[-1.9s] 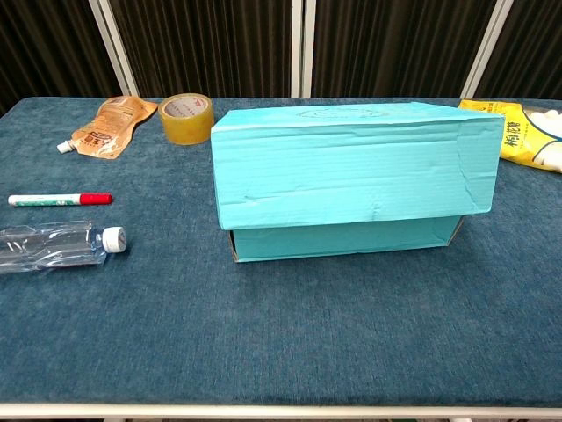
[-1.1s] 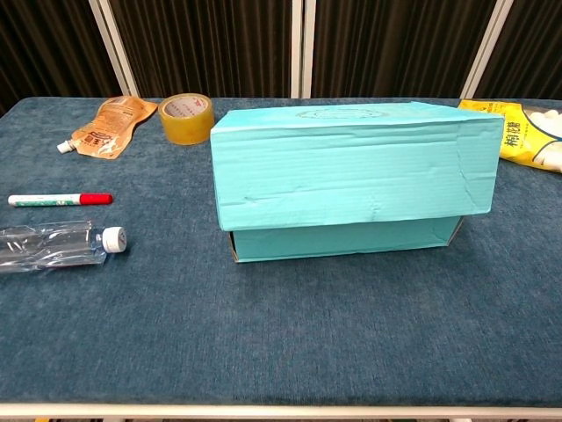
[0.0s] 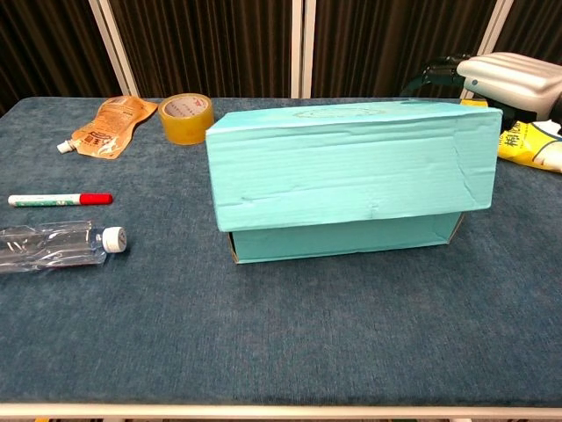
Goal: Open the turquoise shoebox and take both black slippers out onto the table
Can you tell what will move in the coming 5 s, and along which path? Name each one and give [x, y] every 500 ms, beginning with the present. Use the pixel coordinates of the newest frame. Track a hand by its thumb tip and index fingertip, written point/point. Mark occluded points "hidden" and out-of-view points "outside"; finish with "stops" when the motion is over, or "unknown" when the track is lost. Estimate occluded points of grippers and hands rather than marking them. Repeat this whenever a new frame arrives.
turquoise shoebox: [351, 178] [321, 171] [309, 145] [307, 148] [299, 156] [302, 174] [301, 174] [295, 171] stops
black slipper: hidden hidden [316, 162] [314, 159] [311, 157] [313, 162] [313, 160] [311, 152] [313, 124] [294, 169] [239, 281]
black slipper: hidden hidden [311, 183] [310, 180] [306, 177] [309, 181] [309, 180] [308, 176] stops
five-fingered robot hand: [479, 141]/[401, 94] [450, 146]/[393, 108] [423, 97]/[401, 83] [414, 78]/[398, 88] [422, 78]/[406, 92] [476, 151]/[445, 104] [425, 160]/[369, 82] [339, 166]/[299, 98] [309, 140]/[270, 74] [310, 193]/[237, 107] [265, 309]/[176, 222]

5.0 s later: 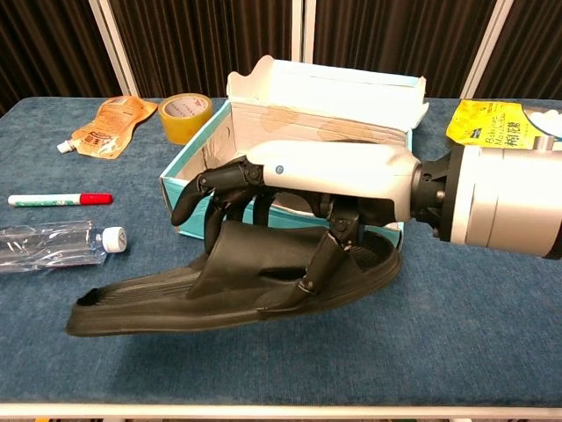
turquoise shoebox: [293, 169] [293, 167] [295, 164] [295, 164] [295, 164] [293, 163] [292, 162] [292, 162] [292, 162] [265, 162] [235, 160]
black slipper: [239, 281] [273, 291] [284, 312] [284, 312] [284, 312] [284, 312] [284, 312] [284, 312] [284, 312] [280, 314] [276, 319]
black slipper: [307, 171] [307, 171] [307, 169] [307, 169] [307, 170] [301, 160] [301, 125] [356, 43] [499, 54] [490, 128] [437, 195]
five-fingered robot hand: [265, 309]/[176, 222] [293, 319]/[199, 224] [389, 250]/[284, 143] [380, 178]/[306, 90] [364, 190]/[301, 139] [348, 175]/[292, 145] [338, 122]/[286, 97] [412, 44]/[366, 17] outside [509, 171]/[483, 129] [500, 204]/[462, 128]

